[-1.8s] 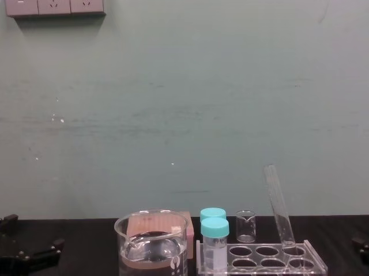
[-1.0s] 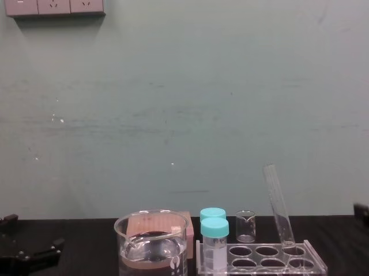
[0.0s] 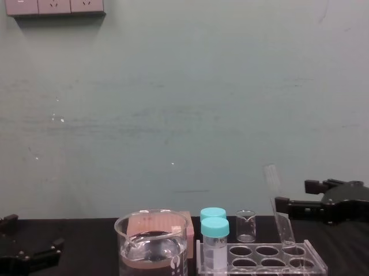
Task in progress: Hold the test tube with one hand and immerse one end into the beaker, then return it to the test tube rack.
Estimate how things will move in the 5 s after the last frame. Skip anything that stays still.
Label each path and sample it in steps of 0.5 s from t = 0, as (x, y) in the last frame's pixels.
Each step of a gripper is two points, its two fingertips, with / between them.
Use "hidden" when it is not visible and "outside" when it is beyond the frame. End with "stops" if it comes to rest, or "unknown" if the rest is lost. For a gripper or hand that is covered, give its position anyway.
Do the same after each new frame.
glass test tube: (284, 225) (284, 225) (284, 225) (284, 225) (284, 225) (285, 222) (292, 199) (297, 151) (306, 115) (317, 101) (314, 109)
right gripper: (277, 205)/(307, 186) (258, 208)/(287, 191) (256, 210)/(284, 193) (262, 206)/(280, 195) (266, 203)/(276, 197) (268, 198)/(278, 192) (277, 172)/(288, 167) (286, 123)/(297, 119) (296, 86)/(308, 83) (306, 73)/(318, 69) (303, 81)/(315, 78)

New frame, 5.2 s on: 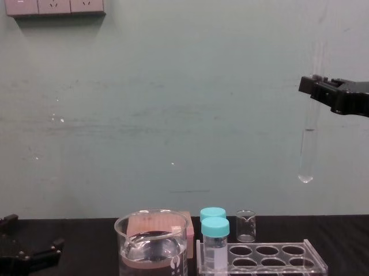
glass test tube: (313, 112) (311, 115) (300, 125) (229, 122) (157, 119) (150, 158) (156, 175) (152, 186) (151, 194) stops
right gripper: (302, 85)/(314, 81) (301, 87)/(313, 84) (290, 98)/(302, 94) (218, 92)/(229, 89) (145, 87)/(157, 84) (137, 128)/(148, 124) (142, 144)/(152, 140) (138, 155)/(149, 151) (137, 163)/(147, 159) stops

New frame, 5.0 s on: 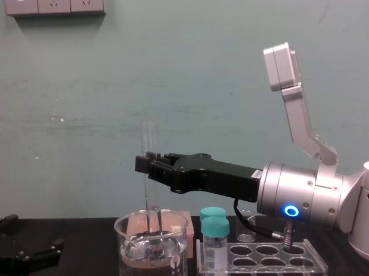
glass test tube: (152, 194) (152, 193) (152, 195) (152, 197) (152, 199) (152, 199) (153, 200) (155, 201) (154, 202) stops
right gripper: (138, 164)/(148, 159) (138, 163)/(149, 158) (137, 165)/(148, 160) (137, 168)/(148, 163) (138, 169)/(148, 164) (137, 168)/(148, 164) (138, 170)/(149, 165) (140, 171)/(150, 166) (139, 172)/(150, 166) stops

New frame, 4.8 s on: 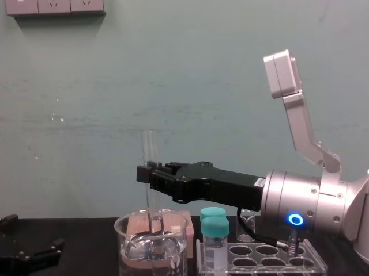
glass test tube: (154, 204) (154, 205) (154, 205) (154, 205) (154, 206) (153, 207) (156, 190) (162, 147) (169, 104) (230, 81) (276, 122)
right gripper: (139, 174)/(149, 168) (140, 175)/(149, 170) (139, 175)/(149, 170) (139, 176)/(149, 170) (139, 177)/(149, 171) (139, 178)/(149, 173) (142, 162)/(152, 157) (149, 120)/(160, 115) (156, 78)/(167, 74) (218, 54)/(230, 51) (264, 95)/(276, 92)

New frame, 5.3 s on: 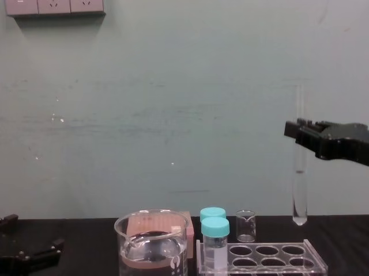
glass test tube: (300, 155) (295, 178) (294, 190) (291, 197) (290, 202) (289, 212) (289, 216) (288, 218) (288, 221) (287, 221) (285, 223)
right gripper: (287, 129)/(299, 125) (282, 148)/(293, 145) (280, 162)/(292, 158) (277, 169)/(289, 165) (276, 175)/(288, 171) (276, 184)/(287, 181) (275, 189)/(286, 185) (275, 192)/(286, 188) (275, 196)/(286, 192) (273, 196)/(284, 192) (269, 197)/(287, 191)

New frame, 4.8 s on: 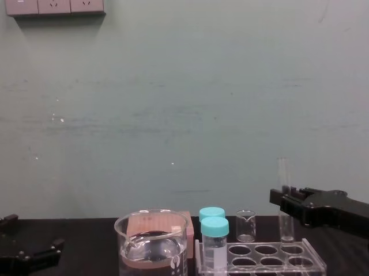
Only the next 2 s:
right gripper: (272, 196)/(284, 191) (264, 198)/(290, 189) (284, 149)/(319, 140) (318, 181)/(350, 167) (339, 201)/(368, 183)

